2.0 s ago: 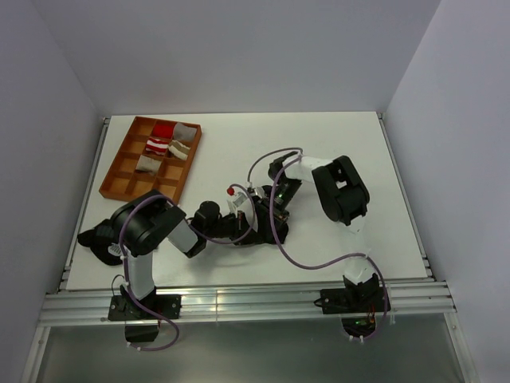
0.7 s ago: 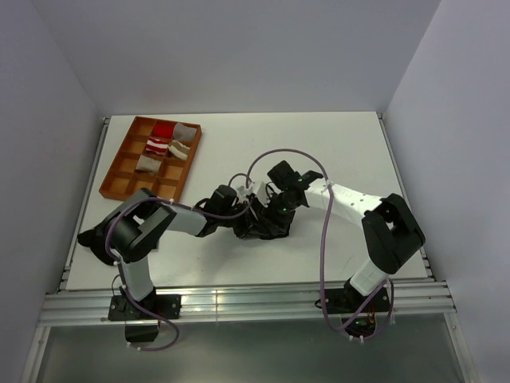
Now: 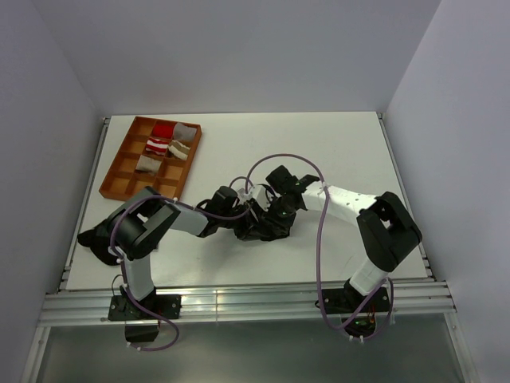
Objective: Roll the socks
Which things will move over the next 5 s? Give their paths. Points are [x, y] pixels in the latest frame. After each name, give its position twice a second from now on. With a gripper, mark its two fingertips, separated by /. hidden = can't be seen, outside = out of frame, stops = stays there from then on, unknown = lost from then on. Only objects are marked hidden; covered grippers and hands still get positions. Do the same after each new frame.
robot's left gripper: [268, 235]/[268, 235] [264, 233]/[267, 231] [257, 226]/[263, 226] [266, 221]/[273, 225] [263, 227]/[271, 233] [269, 229]/[269, 229] [271, 234]/[271, 234] [265, 240]/[265, 240] [261, 246]/[261, 246] stops
robot's right gripper: [276, 234]/[279, 226] [276, 228]/[276, 228] [278, 232]/[278, 232] [278, 233]/[278, 233] [278, 233]/[278, 233] [279, 234]/[279, 233] [282, 225]/[287, 220] [288, 224]/[291, 216] [283, 255]/[282, 245] [275, 256]/[274, 245] [273, 257]/[273, 254]

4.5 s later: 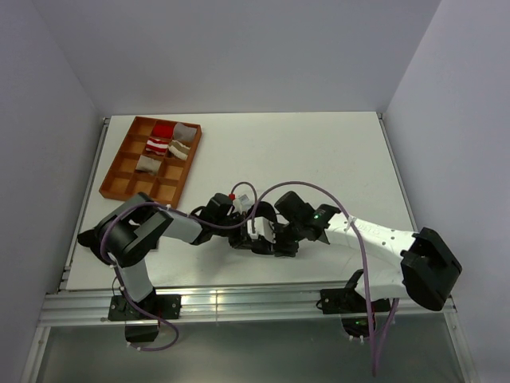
robot's left gripper: [262, 247]/[262, 247] [262, 248]/[262, 248] [260, 248]/[260, 248] [259, 247]/[261, 247] [249, 246]/[255, 246] [244, 234]/[252, 236] [259, 235]/[268, 241] [262, 237]/[270, 243] [269, 240]/[269, 240] [264, 245]/[264, 245] [266, 253]/[266, 253]
robot's right gripper: [275, 256]/[274, 245] [273, 257]/[273, 254] [273, 253]/[273, 253] [274, 246]/[274, 246] [272, 244]/[272, 244] [273, 243]/[273, 243] [273, 243]/[273, 243] [274, 242]/[274, 242] [275, 242]/[275, 242] [277, 221]/[280, 218] [283, 223]/[287, 217]

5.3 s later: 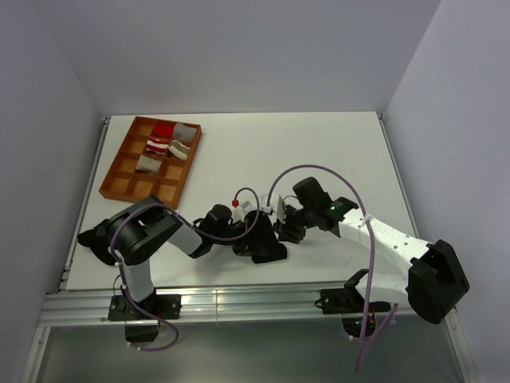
robot's left gripper: [267, 254]/[267, 254] [266, 254]/[266, 254] [265, 254]/[265, 254] [265, 255]/[265, 255] [248, 235]/[253, 233] [219, 236]/[224, 234] [242, 235]/[248, 238] [255, 240]/[261, 244] [258, 245]/[263, 249] [261, 249]/[262, 250] [261, 252]/[261, 252]
robot's right gripper: [279, 239]/[280, 230] [278, 261]/[276, 249] [275, 265]/[273, 256] [271, 258]/[271, 257] [269, 259]/[269, 258] [268, 250]/[268, 249] [266, 252]/[266, 252] [266, 251]/[266, 251] [267, 250]/[267, 249] [267, 248]/[267, 248] [273, 224]/[274, 220]

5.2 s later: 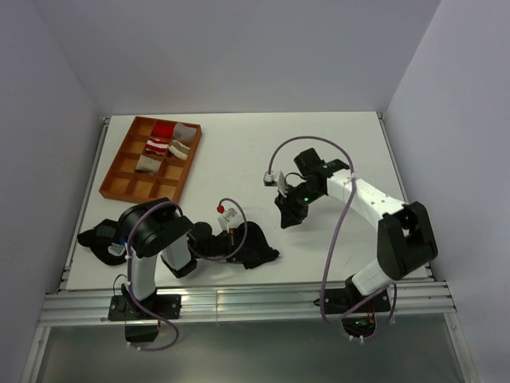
black sock: [254, 247] [258, 258] [258, 258] [259, 258] [259, 258] [259, 257] [260, 254] [261, 251] [263, 249] [268, 245] [266, 244]
robot's left gripper: [259, 256]/[259, 256] [261, 267]/[261, 267] [263, 266]/[263, 266] [263, 266]/[263, 266] [263, 266]/[263, 266] [263, 266]/[263, 266] [260, 265]/[262, 264] [249, 248]/[252, 247] [250, 246]/[252, 245] [253, 241]/[254, 241] [251, 239]/[253, 239]
robot's right gripper: [281, 227]/[282, 222] [281, 256]/[280, 248] [275, 271]/[272, 262] [272, 277]/[269, 267] [272, 276]/[268, 262] [271, 278]/[267, 264] [267, 268]/[267, 266] [268, 264]/[267, 261] [270, 264]/[269, 262] [273, 256]/[272, 254] [272, 257]/[272, 256]

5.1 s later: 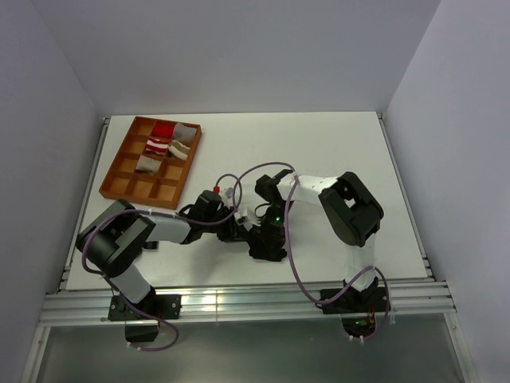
black sock: [265, 243] [265, 243] [265, 242] [265, 242] [265, 242] [265, 242] [268, 237] [276, 232] stops
robot's left gripper: [248, 238]/[251, 237] [235, 242]/[240, 241] [246, 234]/[252, 237] [257, 240]/[262, 243] [259, 241]/[265, 245] [264, 244]/[264, 245] [267, 241]/[267, 241] [272, 237]/[272, 237] stops
robot's right gripper: [272, 257]/[272, 256] [269, 257]/[269, 256] [270, 255]/[270, 255] [271, 253]/[271, 253] [272, 253]/[273, 252] [273, 252]/[273, 252] [273, 237]/[276, 233] [289, 225]/[292, 219] [295, 230]/[298, 218] [285, 248]/[284, 233] [285, 247]/[284, 237]

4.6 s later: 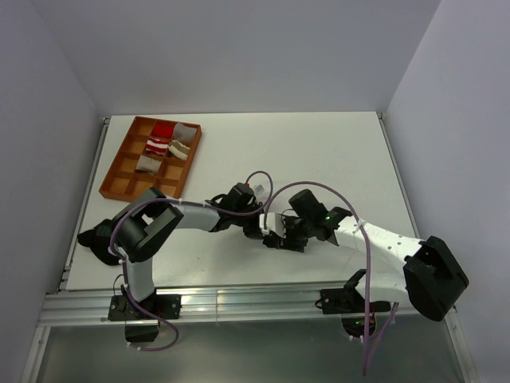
robot's left gripper: [274, 238]/[274, 238] [273, 238]/[273, 238] [269, 237]/[269, 237] [263, 237]/[263, 237] [252, 232]/[258, 232] [266, 227]/[274, 231] [270, 231]/[275, 234] [277, 231]/[277, 231] [276, 231]/[276, 231] [278, 234]/[278, 234] [282, 240]/[282, 240]
robot's right gripper: [284, 248]/[283, 232] [284, 245]/[284, 240] [281, 242]/[282, 239] [278, 239]/[279, 238] [280, 238]/[281, 236] [280, 238]/[281, 236] [281, 238]/[282, 237] [281, 236]/[285, 232] [286, 221]/[290, 214] [297, 224]/[301, 214] [288, 245]/[289, 230]

